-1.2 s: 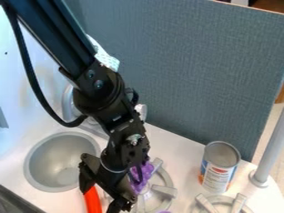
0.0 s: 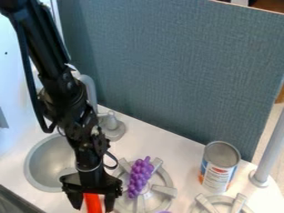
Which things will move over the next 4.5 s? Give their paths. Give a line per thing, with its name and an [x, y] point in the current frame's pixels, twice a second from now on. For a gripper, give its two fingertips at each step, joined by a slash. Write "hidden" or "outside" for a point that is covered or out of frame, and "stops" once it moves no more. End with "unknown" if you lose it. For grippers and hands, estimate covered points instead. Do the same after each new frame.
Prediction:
red toy sausage: [92, 201] [92, 201] [94, 203] [131, 196] [167, 188] [201, 195] [232, 210] [239, 211] [245, 211] [250, 211]
black robot gripper: [79, 209]/[108, 211] [82, 211]/[111, 211] [87, 211]/[106, 211] [120, 202]/[139, 209] [154, 190]/[172, 206] [186, 196]/[203, 207] [217, 211]/[233, 211] [213, 211]/[233, 211] [209, 211]/[233, 211] [192, 204]/[220, 211]

